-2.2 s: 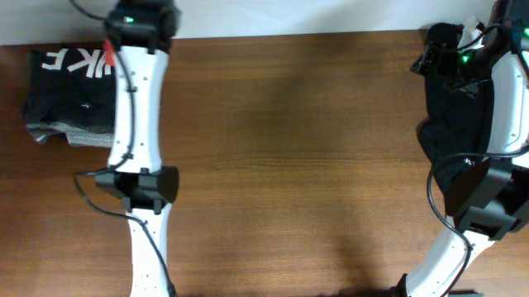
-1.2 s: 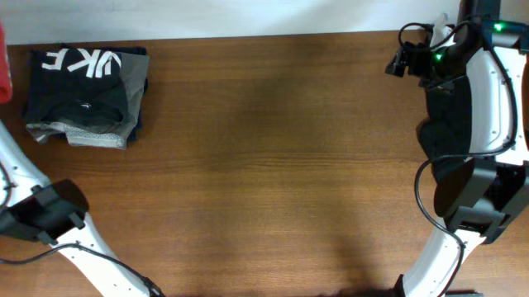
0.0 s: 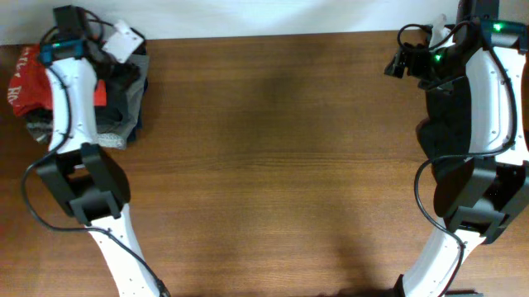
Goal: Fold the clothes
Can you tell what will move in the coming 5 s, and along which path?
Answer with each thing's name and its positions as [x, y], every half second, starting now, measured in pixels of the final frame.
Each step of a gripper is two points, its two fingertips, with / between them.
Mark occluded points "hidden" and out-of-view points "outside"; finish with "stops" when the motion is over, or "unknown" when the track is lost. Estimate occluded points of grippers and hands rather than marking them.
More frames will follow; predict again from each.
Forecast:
red shirt with white lettering: [56, 80] [60, 78] [64, 77] [69, 77] [80, 78] [87, 81] stops
stack of folded black and grey clothes: [87, 96] [87, 96] [88, 96] [92, 96] [101, 100] [107, 104] stops
robot's left gripper: [127, 64]/[142, 76] [76, 26]/[115, 33] [27, 40]/[72, 40] [72, 72]/[107, 71] [88, 74]/[122, 74] [49, 34]/[95, 37] [37, 35]/[87, 33] [40, 42]/[89, 38] stops
robot's right gripper: [386, 71]/[418, 84] [386, 71]/[418, 84] [385, 71]/[418, 84] [385, 72]/[418, 84] [385, 71]/[418, 84] [389, 56]/[424, 67] [404, 26]/[451, 25] [426, 26]/[485, 18] [419, 26]/[475, 18] [432, 17]/[497, 3] [388, 106]/[439, 90]

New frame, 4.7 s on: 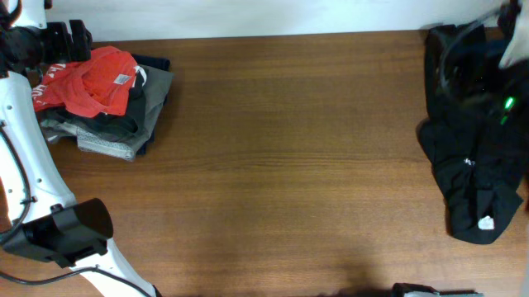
robot's left gripper: [40, 42]/[89, 39] [40, 42]/[89, 39] [41, 42]/[89, 39] [41, 43]/[89, 39] [41, 43]/[89, 39] [41, 43]/[89, 39] [44, 39]/[92, 36] [103, 79]/[153, 90] [134, 156]/[181, 167] [145, 176]/[191, 188] [143, 185]/[188, 193]
robot's right gripper: [426, 43]/[491, 26] [369, 138]/[417, 120] [360, 178]/[404, 165] [363, 184]/[407, 175] stops

